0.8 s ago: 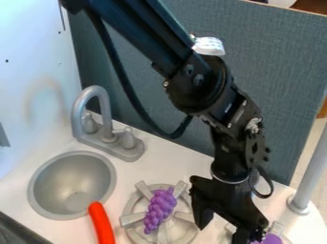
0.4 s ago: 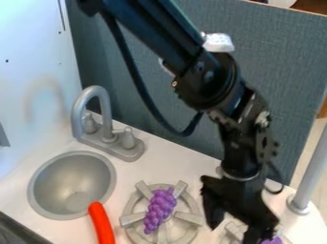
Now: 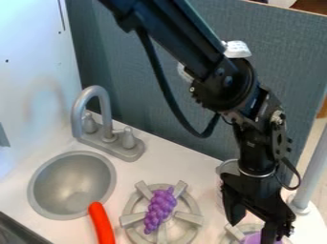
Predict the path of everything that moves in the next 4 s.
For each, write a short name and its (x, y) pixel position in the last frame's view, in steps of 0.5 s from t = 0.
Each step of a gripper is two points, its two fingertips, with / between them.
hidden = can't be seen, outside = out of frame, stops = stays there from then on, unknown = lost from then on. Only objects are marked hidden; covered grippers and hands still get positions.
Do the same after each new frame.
purple toy pot: (261, 242) (261, 242) (261, 242) (261, 242) (254, 242) (238, 242) hidden hidden hidden
black robot gripper: (233, 225)/(267, 242) (243, 238)/(277, 242) outside outside outside outside outside outside outside

